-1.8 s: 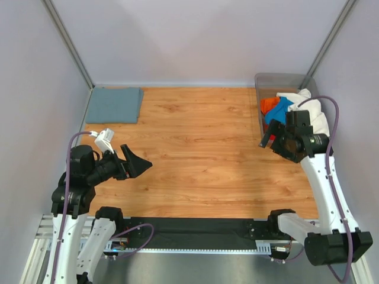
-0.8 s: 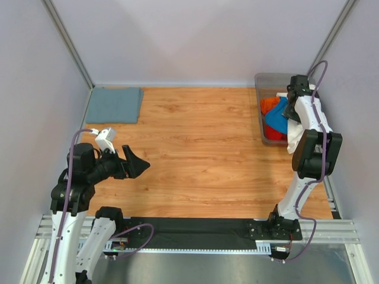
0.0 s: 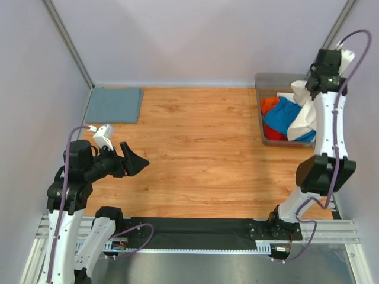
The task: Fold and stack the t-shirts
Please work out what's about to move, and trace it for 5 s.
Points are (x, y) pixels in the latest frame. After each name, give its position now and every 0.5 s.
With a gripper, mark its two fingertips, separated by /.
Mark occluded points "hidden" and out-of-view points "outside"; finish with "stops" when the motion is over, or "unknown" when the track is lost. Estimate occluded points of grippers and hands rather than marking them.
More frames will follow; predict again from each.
white t-shirt: (307, 111) (249, 150) (218, 169) (205, 175) (200, 177) (191, 169) (187, 161) (185, 155) (185, 155) (182, 152) (183, 155)
robot's left gripper: (135, 162)/(149, 161) (133, 168)/(147, 167) (135, 188)/(147, 182) (146, 189)/(164, 186) (133, 194)/(151, 186) (141, 155)/(141, 155) (126, 156)/(141, 152) (146, 191)/(158, 181) (144, 185)/(156, 175) (147, 175)/(147, 175) (133, 170)/(133, 170)
robot's right gripper: (318, 88)/(318, 88) (246, 68)/(246, 68) (219, 173)/(237, 173) (232, 182)/(250, 185) (239, 176)/(252, 181) (219, 174)/(219, 174) (221, 169)/(237, 173) (233, 189)/(242, 192) (227, 190)/(234, 193) (235, 186)/(235, 186) (246, 159)/(246, 159)

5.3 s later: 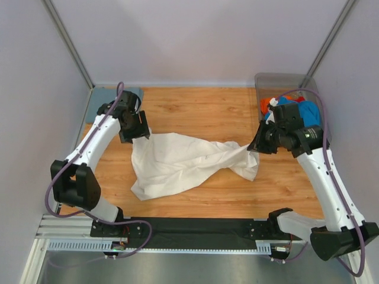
white t-shirt: (186, 163) (186, 163) (186, 163) (186, 163) (186, 163) (186, 163) (186, 161) (187, 160) (187, 160) (193, 164) (196, 169)
robot's left gripper: (133, 142)/(148, 138) (154, 193)/(156, 193) (154, 201)/(162, 200) (149, 176)/(160, 174) (159, 196)/(162, 196) (162, 202)/(166, 202) (154, 196)/(161, 195) (151, 190)/(157, 190) (153, 187)/(153, 187) (153, 197)/(153, 197) (153, 204)/(168, 206)
robot's right gripper: (249, 149)/(249, 149) (245, 145)/(245, 145) (244, 148)/(244, 148) (243, 148)/(243, 148) (243, 152)/(243, 152) (241, 153)/(241, 153) (240, 154)/(240, 154) (240, 154)/(240, 154) (243, 153)/(243, 153) (263, 129)/(263, 129) (268, 141)/(268, 141)

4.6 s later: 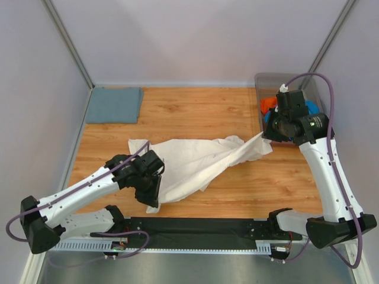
white t-shirt: (194, 165) (197, 170) (197, 170) (197, 170) (197, 170) (197, 170) (197, 165) (210, 142) (203, 122) (185, 101) (190, 129)
robot's left gripper: (155, 206)/(157, 206) (159, 202)/(174, 203) (173, 209)/(180, 211) (179, 219)/(187, 221) (179, 217)/(185, 219) (180, 218)/(180, 218) (174, 208)/(174, 208) (135, 152)/(135, 152) (113, 104)/(113, 104) (39, 78)/(39, 78) (26, 100)/(26, 100)
robot's right gripper: (265, 135)/(265, 135) (267, 141)/(267, 141) (263, 142)/(263, 142) (261, 146)/(261, 146) (260, 146)/(260, 146) (260, 146)/(260, 146) (257, 144)/(257, 144) (263, 91)/(263, 91) (266, 62)/(266, 62) (325, 43)/(325, 43) (357, 68)/(357, 68)

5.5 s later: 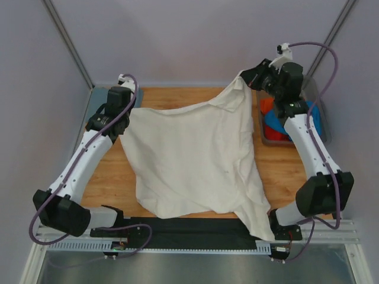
white t-shirt: (194, 159) (183, 145) (180, 145) (179, 145) (179, 145) (179, 145) (179, 145) (179, 145) (179, 145) (178, 145) (178, 134)
robot's left gripper: (117, 112)/(117, 112) (124, 113)/(124, 113) (110, 106)/(110, 106) (105, 147)/(117, 144) (121, 196)/(131, 183) (129, 203)/(132, 192) (125, 200)/(127, 190) (127, 191)/(127, 191) (126, 191)/(126, 191) (126, 190)/(126, 190) (117, 173)/(117, 173)
robot's right gripper: (242, 72)/(242, 72) (228, 81)/(228, 81) (226, 74)/(229, 75) (234, 123)/(247, 128) (235, 157)/(248, 161) (237, 159)/(250, 163) (238, 165)/(251, 169) (239, 188)/(246, 192) (236, 189)/(242, 194) (235, 189)/(237, 191) (237, 159)/(237, 159)

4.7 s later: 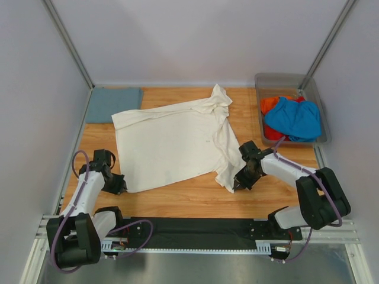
white t-shirt: (178, 144) (178, 125) (184, 106) (189, 107) (185, 111) (191, 122) (199, 139) (187, 153) (176, 151) (175, 148) (175, 147)
robot's left gripper: (125, 190)/(125, 190) (105, 145)/(105, 145) (77, 86)/(77, 86) (51, 53)/(51, 53) (57, 33)/(57, 33) (41, 55)/(41, 55) (24, 70)/(24, 70) (97, 106)/(97, 106) (102, 117)/(102, 117) (104, 115)/(104, 115) (102, 127)/(102, 127)
robot's right gripper: (235, 189)/(235, 189) (247, 114)/(247, 114) (293, 43)/(293, 43) (328, 16)/(328, 16) (313, 7)/(313, 7) (377, 31)/(377, 31) (375, 25)/(375, 25) (246, 56)/(246, 56) (216, 79)/(216, 79) (216, 83)/(216, 83) (223, 93)/(223, 93)

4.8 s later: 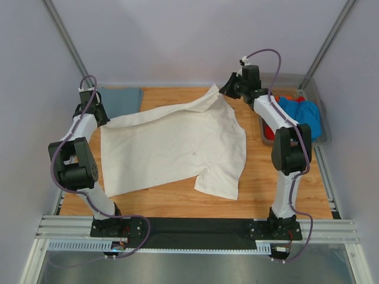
robot's left gripper: (103, 122)/(103, 122) (104, 134)/(104, 134) (105, 140)/(105, 140) (101, 141)/(101, 141) (98, 147)/(104, 144) (98, 135)/(103, 132) (109, 139)/(111, 138) (110, 139)/(111, 138) (110, 139)/(111, 138) (106, 140)/(111, 137) (130, 143)/(133, 142)
robot's right gripper: (221, 91)/(221, 91) (225, 102)/(225, 102) (225, 107)/(225, 107) (225, 108)/(225, 108) (225, 123)/(226, 123) (225, 133)/(226, 134) (226, 87)/(236, 93) (221, 95)/(227, 99) (224, 101)/(224, 101) (229, 96)/(238, 102) (211, 131)/(221, 135)

